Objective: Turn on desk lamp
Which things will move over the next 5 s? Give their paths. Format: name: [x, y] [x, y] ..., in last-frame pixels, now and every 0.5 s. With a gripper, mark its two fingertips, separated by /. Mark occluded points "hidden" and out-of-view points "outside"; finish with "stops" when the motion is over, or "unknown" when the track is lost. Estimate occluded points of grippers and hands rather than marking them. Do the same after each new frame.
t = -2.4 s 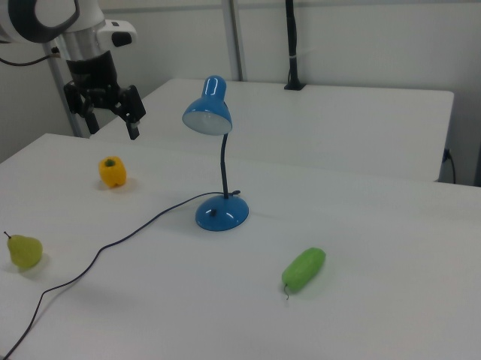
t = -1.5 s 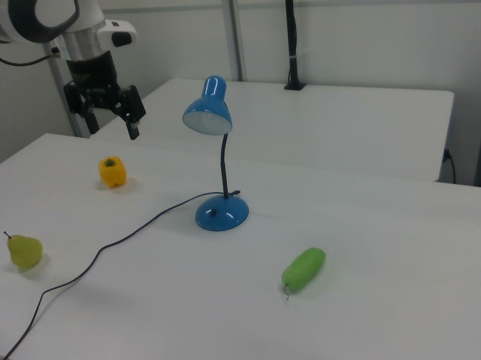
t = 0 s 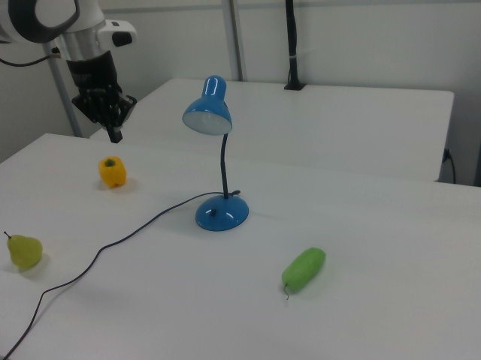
gripper: [119, 140]/[118, 140] [120, 165]/[120, 165] [147, 191]/[147, 191] [175, 201]/[175, 201] [195, 200]/[195, 200] [204, 200]/[204, 200] [209, 204]/[209, 204] [216, 209]/[216, 209] stops

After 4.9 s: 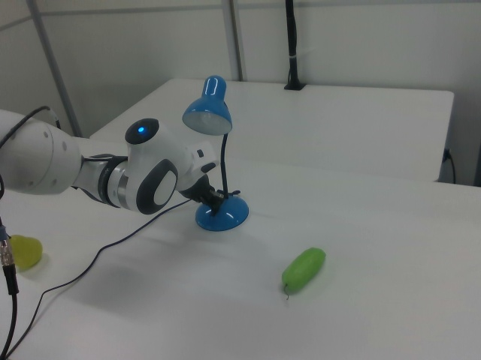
gripper: [218, 208]/[217, 208] [217, 208]/[217, 208] [218, 208]/[217, 208] [217, 209]/[217, 209] [217, 209]/[217, 208] [204, 214]/[204, 214] [179, 234]/[176, 233] [155, 208]/[127, 202] [139, 156]/[107, 147] [135, 140]/[104, 129] [135, 133]/[102, 124]

